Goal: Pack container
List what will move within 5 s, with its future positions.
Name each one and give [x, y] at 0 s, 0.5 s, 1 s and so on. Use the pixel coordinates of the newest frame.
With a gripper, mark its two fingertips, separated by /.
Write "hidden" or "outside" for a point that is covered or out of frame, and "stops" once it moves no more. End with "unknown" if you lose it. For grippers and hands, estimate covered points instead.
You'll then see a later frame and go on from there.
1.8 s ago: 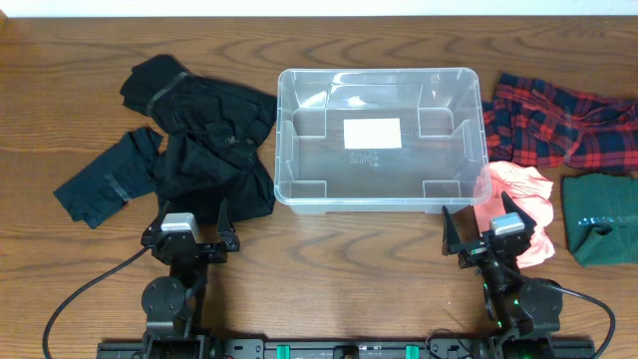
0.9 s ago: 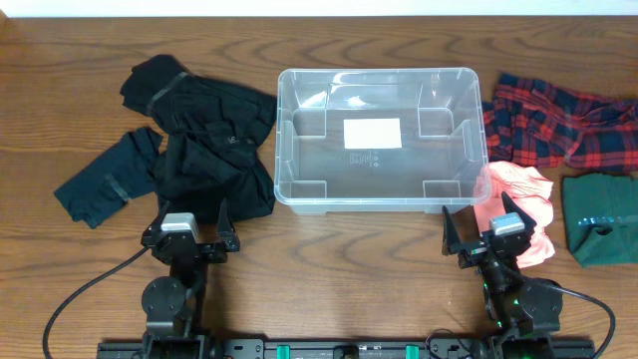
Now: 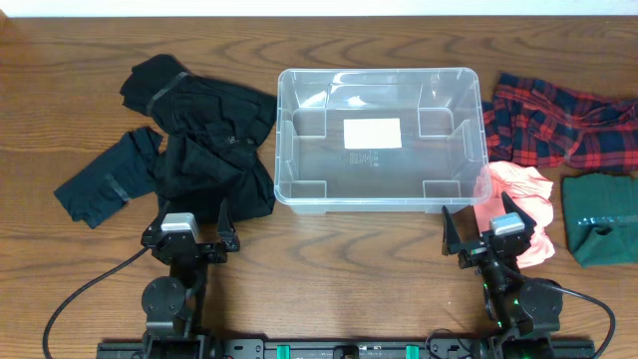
robot's left gripper: [172, 204]/[225, 201] [172, 204]/[225, 201] [172, 204]/[225, 201] [172, 204]/[225, 201] [172, 204]/[225, 201] [171, 204]/[224, 201] [165, 199]/[220, 196] [144, 145]/[207, 143] [130, 118]/[189, 116] [138, 137]/[186, 128] [138, 128]/[186, 125]

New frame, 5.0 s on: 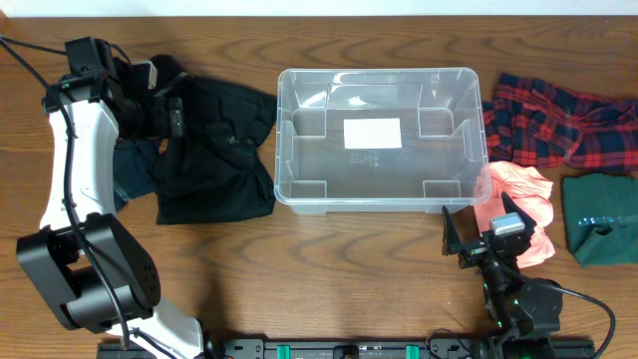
large black garment: [213, 152] [213, 152] [213, 152] [207, 141] [191, 107] [223, 96] [289, 106] [330, 115] [335, 124] [341, 132] [343, 136]
robot's left gripper: [138, 128]/[186, 125] [161, 146]/[204, 145] [189, 154]/[196, 154] [189, 151]/[192, 150] [152, 94]/[156, 94] [195, 83]/[199, 82] [263, 100]/[266, 99] [314, 118]/[317, 117] [328, 122]/[331, 122] [317, 129]/[341, 126] [308, 123]/[334, 121]

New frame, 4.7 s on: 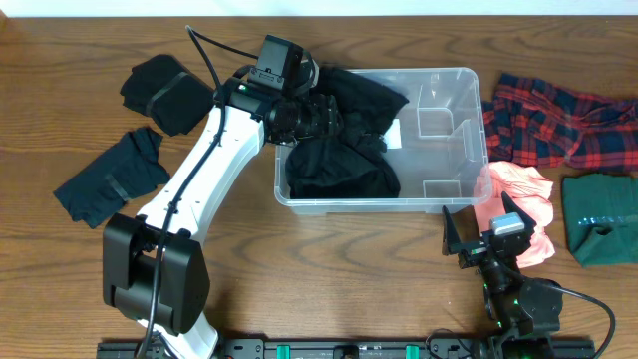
robot's left gripper: [309, 128]/[341, 124] [322, 111]/[324, 111] [346, 100]/[347, 101] [341, 104]/[342, 105] [321, 116]/[321, 117] [318, 119]/[319, 119] [302, 95]/[303, 96] [207, 101]/[208, 101] [187, 120]/[188, 120] [181, 113]/[197, 108] [169, 94]/[208, 80]

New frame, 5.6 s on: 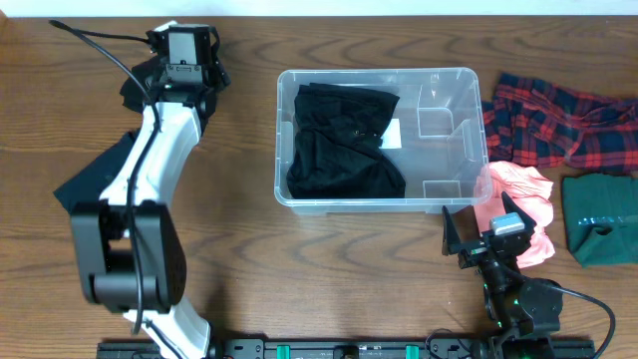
small black taped cloth bundle: [168, 94] [168, 94] [168, 94] [168, 94] [168, 95] [168, 97] [166, 73] [248, 40] [318, 58] [386, 80] [407, 91]
robot's left gripper: [165, 84]/[204, 66] [175, 91]/[210, 75] [173, 99]/[206, 82] [173, 109]/[206, 93] [172, 120]/[201, 109] [182, 115]/[185, 114] [176, 78]/[181, 77] [249, 47]/[253, 47] [301, 67]/[304, 67] [367, 101]/[370, 105] [379, 117]/[379, 122]

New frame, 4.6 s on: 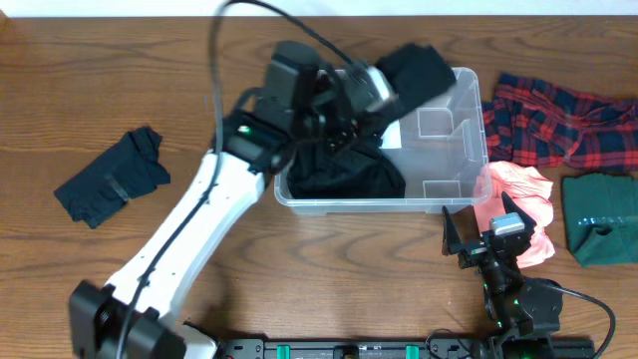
small black taped cloth bundle: [404, 86] [409, 94] [415, 102] [425, 114] [426, 128] [420, 138] stops
robot's left gripper: [375, 109]/[377, 114] [381, 115]/[381, 120] [389, 116]/[390, 121] [396, 122]/[396, 126] [407, 108]/[407, 148] [405, 96]/[411, 134] [388, 137]/[392, 150] [393, 139]/[393, 140] [403, 128]/[404, 129] [396, 142]/[397, 143] [400, 97]/[400, 98]

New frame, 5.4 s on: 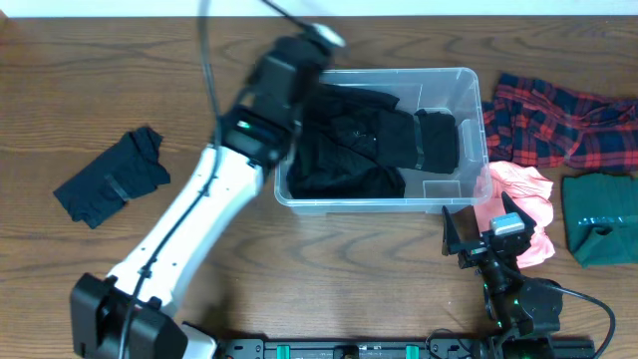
dark navy taped cloth bundle: [113, 177] [113, 177] [113, 177] [114, 177] [116, 170] [132, 147] [209, 100] [276, 65] [303, 81] [329, 98] [329, 100]
robot's left gripper: [280, 58]/[281, 59] [117, 101]/[121, 100] [95, 151]/[138, 131] [117, 171]/[156, 154] [135, 166]/[137, 165] [119, 124]/[120, 123] [189, 73]/[190, 73] [282, 67]/[283, 68] [328, 91]/[329, 91] [332, 99]/[333, 99] [319, 98]/[320, 99]

